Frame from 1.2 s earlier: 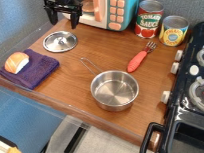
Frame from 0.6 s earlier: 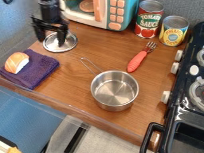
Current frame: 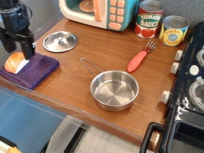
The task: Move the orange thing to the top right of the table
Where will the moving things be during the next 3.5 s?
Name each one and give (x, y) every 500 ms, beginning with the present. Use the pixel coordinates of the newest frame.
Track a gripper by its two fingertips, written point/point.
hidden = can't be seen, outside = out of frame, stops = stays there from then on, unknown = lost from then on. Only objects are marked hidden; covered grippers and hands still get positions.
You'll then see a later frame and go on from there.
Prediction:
orange salmon sushi toy: (17, 63) (18, 62) (30, 58) (49, 55) (97, 56) (107, 57) (117, 55) (122, 43)
small steel pan: (113, 89) (113, 89) (113, 89) (113, 89) (108, 87) (101, 91) (97, 93) (97, 93)
black robot gripper: (10, 52)/(28, 59) (8, 61)/(26, 69) (22, 56)/(38, 63) (44, 52)/(58, 59) (91, 56)/(105, 62) (102, 58)/(115, 64) (111, 55)/(124, 61) (115, 44)/(129, 49)

